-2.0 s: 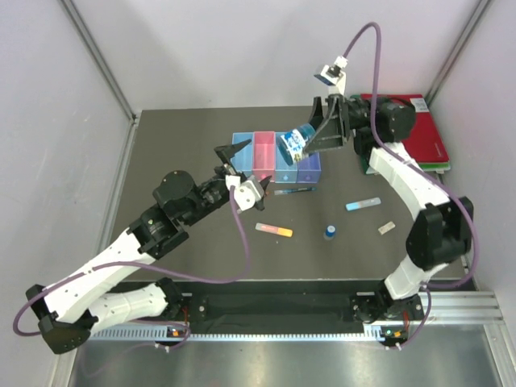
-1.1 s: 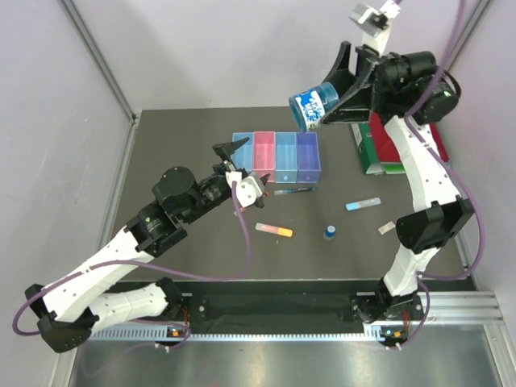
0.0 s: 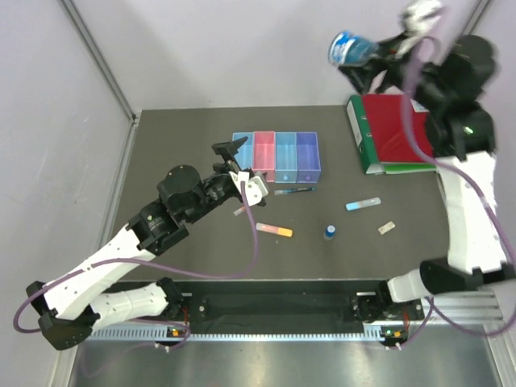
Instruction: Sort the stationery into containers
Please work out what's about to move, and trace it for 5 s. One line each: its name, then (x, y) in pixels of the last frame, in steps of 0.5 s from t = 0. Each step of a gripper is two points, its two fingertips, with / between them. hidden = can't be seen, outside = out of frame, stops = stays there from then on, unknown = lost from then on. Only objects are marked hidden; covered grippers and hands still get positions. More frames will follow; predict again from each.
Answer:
blue jar with patterned lid: (352, 50) (322, 127) hidden hidden (304, 145) (309, 146) (311, 147) (311, 147) (311, 147) (310, 147) hidden
robot's left gripper: (248, 138)/(266, 172) (221, 147)/(243, 176) (212, 157)/(233, 186) (214, 159)/(235, 188) (214, 159)/(235, 188) (214, 158)/(235, 187) (216, 158)/(237, 187) (218, 158)/(239, 187) stops
robot's right gripper: (341, 64)/(361, 48) (309, 136)/(323, 120) (290, 138)/(302, 124) (283, 144)/(293, 130) (291, 144)/(303, 131) (310, 151)/(322, 139) (309, 150)/(321, 138) (310, 148)/(321, 135) (308, 148)/(320, 136) (306, 148)/(321, 131) (306, 144)/(321, 125)

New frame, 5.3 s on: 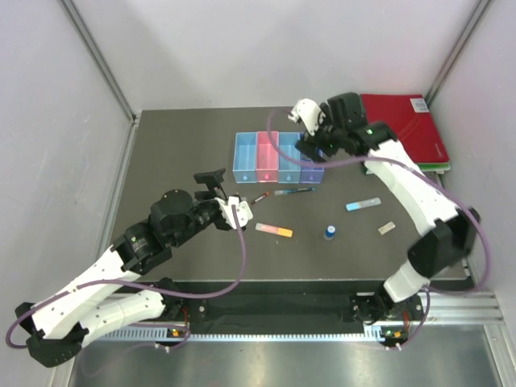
small beige eraser: (386, 228) (386, 228) (386, 228) (386, 228) (386, 228) (386, 228) hidden hidden (391, 219) stops
robot's left gripper: (226, 170)/(240, 201) (235, 188)/(243, 219) (239, 193)/(246, 223) (236, 187)/(245, 218) stops
robot's right gripper: (311, 155)/(326, 132) (334, 194)/(346, 168) (360, 192)/(379, 173) (378, 225)/(400, 207) (381, 238)/(402, 223) (381, 240)/(401, 225) (383, 257)/(398, 238) (374, 261)/(383, 240) (372, 238)/(385, 217) (375, 217)/(390, 200) (378, 214)/(390, 205)

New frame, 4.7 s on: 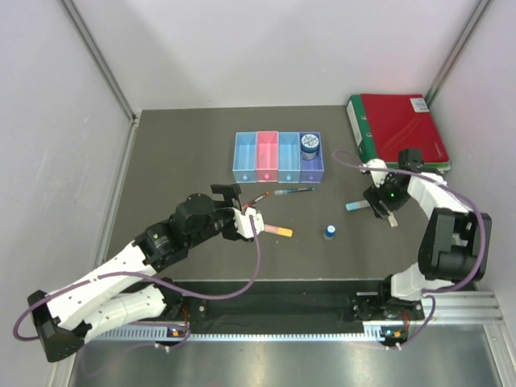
small beige eraser: (391, 219) (391, 219) (391, 219) (394, 215) (380, 200) (355, 179) (329, 158) (319, 160) (314, 163) (310, 165) (309, 165)
robot's left gripper: (239, 185)/(247, 216) (239, 185)/(247, 216) (239, 185)/(247, 216) (239, 185)/(247, 216) (239, 185)/(247, 216) (239, 185)/(247, 216) (238, 185)/(247, 215) (238, 184)/(247, 215) (240, 182)/(249, 213) (241, 182)/(250, 212) (269, 193)/(269, 225)
robot's right gripper: (377, 216)/(392, 203) (383, 212)/(395, 205) (385, 220)/(394, 215) (389, 218)/(392, 216) (396, 190)/(399, 188) (353, 165)/(356, 162) (322, 159)/(324, 156) (313, 161)/(315, 158) (310, 160)/(312, 157) (307, 166)/(314, 155) (332, 141)/(346, 128)

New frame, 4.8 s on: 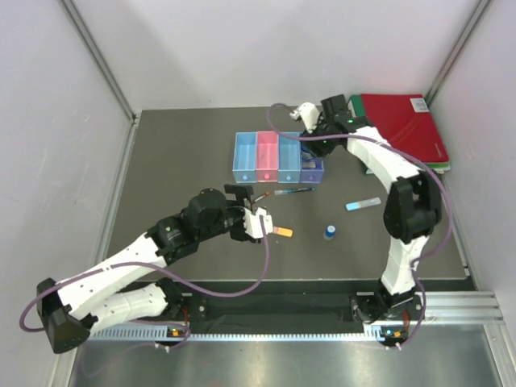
robot's left gripper: (251, 189)/(256, 220) (309, 202)/(299, 230) (327, 221)/(312, 243) (333, 223)/(317, 244) (335, 224)/(325, 238) (336, 225)/(327, 238) (335, 229)/(329, 237) (334, 231)/(328, 238) (320, 213)/(318, 220) (285, 147)/(289, 155) (242, 127)/(249, 132)
robot's right gripper: (314, 154)/(324, 143) (367, 143)/(386, 129) (394, 151)/(416, 138) (420, 160)/(446, 150) (420, 164)/(445, 154) stops

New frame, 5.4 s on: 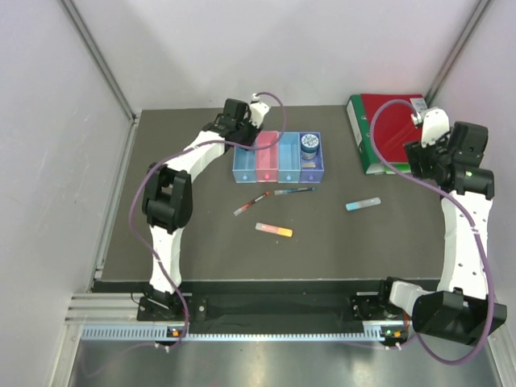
blue highlighter: (363, 204) (363, 204) (363, 204) (363, 204) (363, 204) (363, 204) (363, 204) (364, 196) (365, 175) (367, 154) (362, 104)
robot's left gripper: (246, 138)/(252, 143) (246, 141)/(252, 145) (243, 138)/(252, 145) (242, 135)/(254, 143) (244, 114)/(259, 126) (222, 140)/(240, 158) (209, 150)/(230, 172) (203, 150)/(224, 173) (204, 150)/(221, 177) (243, 185)/(243, 214) (269, 212)/(261, 235)
robot's right gripper: (416, 166)/(440, 158) (417, 165)/(441, 157) (416, 165)/(440, 157) (413, 167)/(437, 159) (389, 190)/(414, 169) (380, 221)/(385, 194) (367, 215)/(366, 191) (360, 209)/(359, 189) (362, 207)/(362, 206) (363, 168)/(365, 165) (359, 104)/(362, 101)

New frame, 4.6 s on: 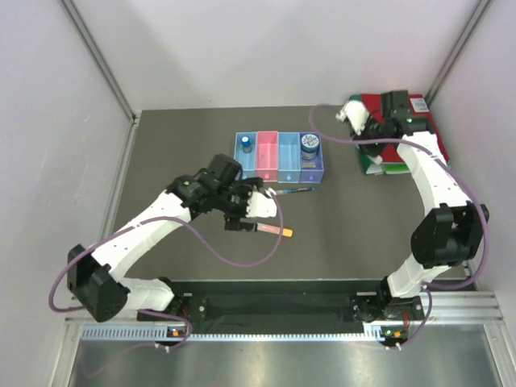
blue highlighter: (368, 150) (361, 104) (357, 104) (359, 99) (363, 101) (368, 103) (372, 106) (372, 111) (372, 116) (371, 115) (359, 115)
orange highlighter: (274, 230) (274, 230) (274, 230) hidden hidden hidden (288, 187) (275, 165) (264, 144) (266, 151) (268, 160)
robot's left gripper: (254, 196)/(250, 225) (272, 212)/(264, 233) (281, 215)/(271, 233) (275, 225)/(269, 240) (276, 228)/(274, 234) (290, 212)/(290, 218) (284, 181)/(287, 186) (270, 146)/(276, 149) (263, 146)/(268, 148) (262, 144)/(269, 147) (257, 141)/(267, 145)
robot's right gripper: (364, 151)/(366, 148) (355, 105)/(359, 102) (354, 103)/(358, 101) (356, 97)/(360, 94) (361, 90)/(365, 87) (362, 101)/(366, 98) (371, 104)/(375, 102) (374, 106)/(379, 104) (371, 113)/(376, 111) (370, 113)/(374, 111) (361, 115)/(365, 113)

